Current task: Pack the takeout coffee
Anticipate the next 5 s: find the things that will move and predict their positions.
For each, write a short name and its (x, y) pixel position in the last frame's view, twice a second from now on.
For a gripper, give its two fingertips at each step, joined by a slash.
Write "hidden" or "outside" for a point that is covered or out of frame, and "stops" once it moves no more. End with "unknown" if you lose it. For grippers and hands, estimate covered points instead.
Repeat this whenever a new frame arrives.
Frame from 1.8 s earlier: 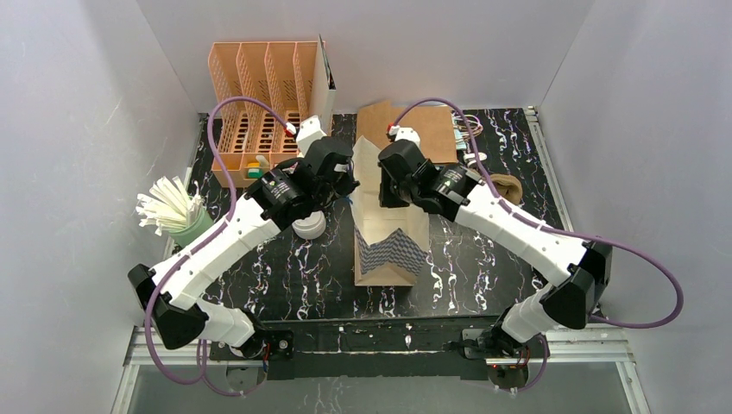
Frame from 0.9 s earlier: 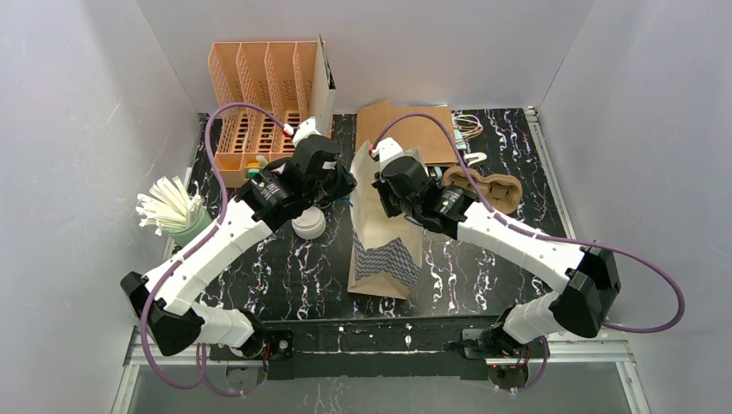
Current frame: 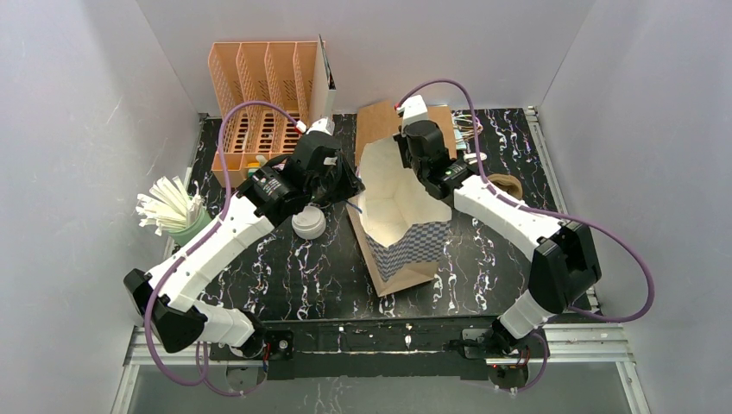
checkered paper bag: (400, 217) (406, 214) (407, 211) (405, 203) (402, 194) stops
robot's left gripper: (362, 187)/(364, 186) (357, 182)/(359, 181) (368, 179)/(370, 178) (385, 170)/(386, 169) (373, 158)/(376, 157) (352, 160)/(368, 155) (350, 160)/(368, 155) (351, 150)/(379, 145) (298, 172)/(328, 169) (285, 198)/(315, 196) (287, 204)/(317, 202)
robot's right gripper: (409, 144)/(409, 144) (439, 142)/(439, 142) (445, 139)/(445, 139) (434, 142)/(436, 141) (433, 129)/(451, 127) (442, 134)/(472, 132) (489, 166)/(521, 175) (473, 192)/(504, 200) (471, 189)/(495, 197) (475, 182)/(489, 187) (477, 185)/(490, 191)

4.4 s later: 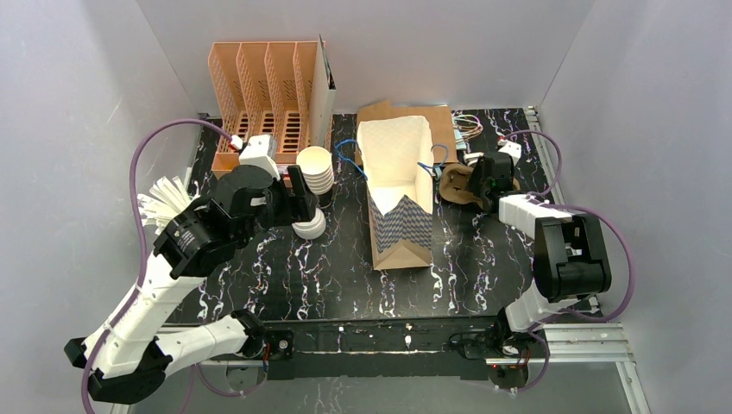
checkered paper bag: (399, 192) (399, 192) (399, 192) (399, 192) (399, 192) (399, 192) (390, 187) (381, 182) stops
brown pulp cup carrier: (479, 186) (479, 194) (478, 218) (476, 221) (475, 221) (475, 221) (475, 221) (474, 221) (472, 225) (469, 234) (465, 242)
brown pulp cup carrier: (479, 190) (479, 198) (478, 221) (476, 223) (475, 223) (475, 223) (475, 223) (474, 223) (472, 228) (468, 236) (464, 245)
robot's left gripper: (286, 199)/(316, 196) (286, 203)/(316, 201) (297, 217)/(326, 216) (323, 256)/(346, 257) (346, 258)/(375, 271) (351, 251)/(381, 265) (329, 236)/(361, 241) (304, 226)/(338, 225) (306, 242)/(334, 239) (337, 266)/(362, 267) (379, 274)/(405, 279)
robot's right gripper: (474, 182)/(489, 187) (477, 183)/(491, 189) (471, 205)/(497, 223) (463, 205)/(487, 219) (462, 204)/(487, 218) (466, 196)/(491, 210) (469, 196)/(495, 211) (478, 207)/(504, 226) (464, 214)/(486, 228) (471, 219)/(484, 226) (464, 227)/(477, 234)

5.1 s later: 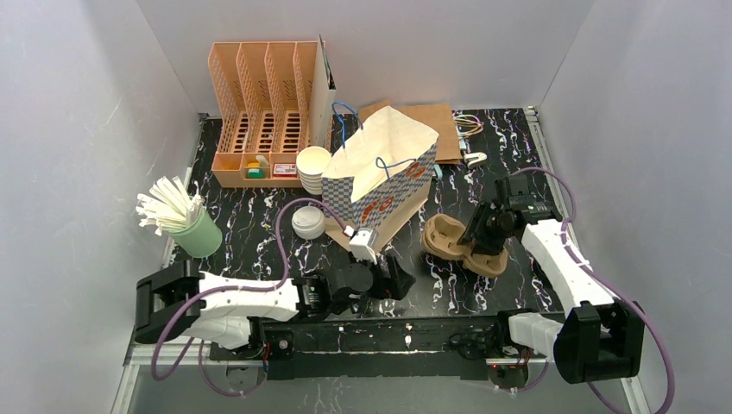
robot's left gripper: (389, 273)/(414, 277) (412, 270)/(432, 271) (418, 261)/(435, 261) (419, 256)/(436, 255) (419, 255)/(436, 253) (417, 257)/(438, 256) (415, 258)/(436, 260) (412, 256)/(436, 259) (422, 250)/(436, 251) (414, 255)/(432, 256) (412, 254)/(429, 257)

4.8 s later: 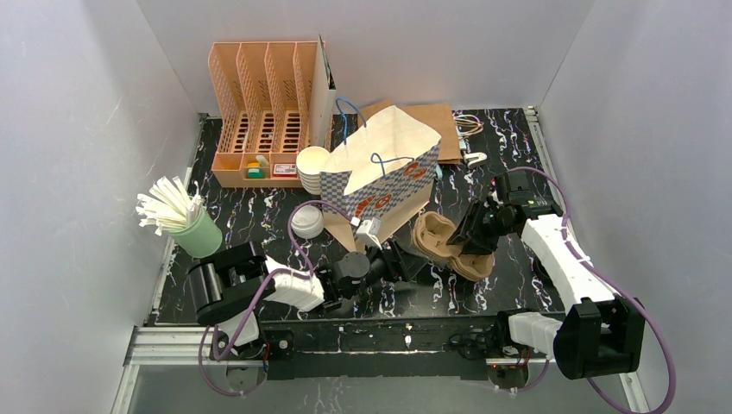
robot's left gripper: (411, 256)/(426, 258) (418, 252)/(431, 254) (420, 251)/(432, 253) (427, 249)/(433, 250) (419, 251)/(422, 251) (416, 255)/(419, 255) (409, 261)/(413, 261) (371, 263)/(379, 264) (329, 261)/(342, 262) (306, 254)/(324, 255) (299, 253)/(319, 253)
robot's right gripper: (449, 242)/(461, 250) (447, 242)/(458, 250) (447, 243)/(459, 250) (449, 242)/(460, 250) (452, 240)/(464, 248) (461, 227)/(474, 235) (447, 234)/(473, 248) (437, 238)/(463, 250) (437, 241)/(456, 249) (443, 225)/(465, 233) (437, 236)/(463, 246)

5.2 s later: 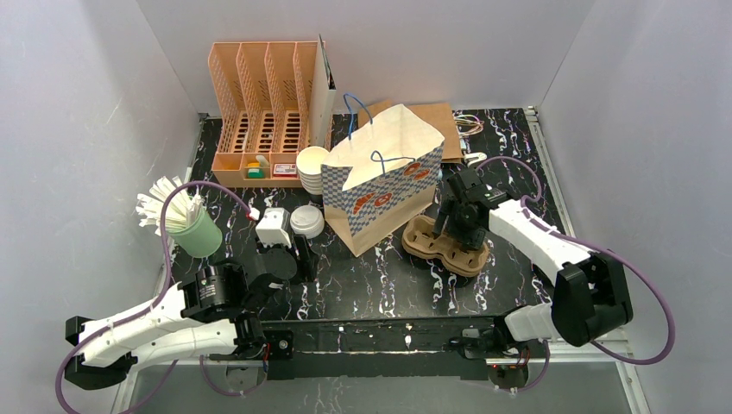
checkered paper bag: (381, 180) (381, 180) (381, 180) (381, 180) (381, 180) (381, 180) (381, 180) (381, 181) (380, 185) (391, 191) (393, 193)
brown pulp cup carrier: (445, 244) (447, 245) (452, 235) (458, 198) (464, 156) (429, 119) (394, 116) (394, 125) (401, 141) (410, 154) (403, 170)
robot's left gripper: (298, 253)/(319, 254) (297, 253)/(318, 254) (299, 253)/(321, 255) (301, 242)/(334, 245) (305, 196)/(342, 188) (318, 175)/(352, 161) (322, 181)/(349, 160) (324, 181)/(349, 162) (321, 181)/(333, 173) (334, 186)/(341, 183) (345, 180)/(346, 179)
robot's right gripper: (436, 237)/(461, 247) (439, 241)/(457, 248) (444, 231)/(459, 238) (448, 201)/(462, 204) (460, 152)/(475, 154) (416, 110)/(430, 109) (382, 114)/(391, 112) (384, 126)/(391, 126) (390, 143)/(399, 145) (403, 156)/(415, 155) (396, 168)/(408, 164)

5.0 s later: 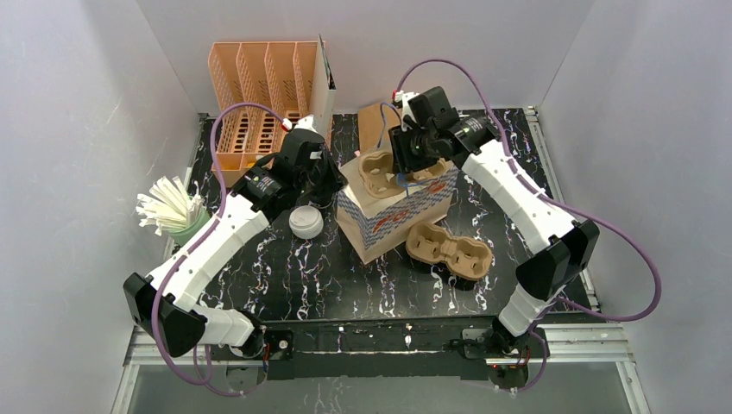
brown pulp cup carrier: (403, 172) (396, 189) (392, 195) (392, 202) (392, 208) hidden hidden hidden hidden hidden hidden
robot's right gripper: (395, 170)/(408, 165) (395, 187)/(407, 181) (389, 198)/(401, 191) (390, 207)/(401, 200) (390, 214)/(402, 207) (393, 225)/(404, 219) (396, 227)/(407, 221) (393, 225)/(408, 218) (378, 204)/(406, 192) (377, 158)/(410, 146) (451, 141)/(470, 141)

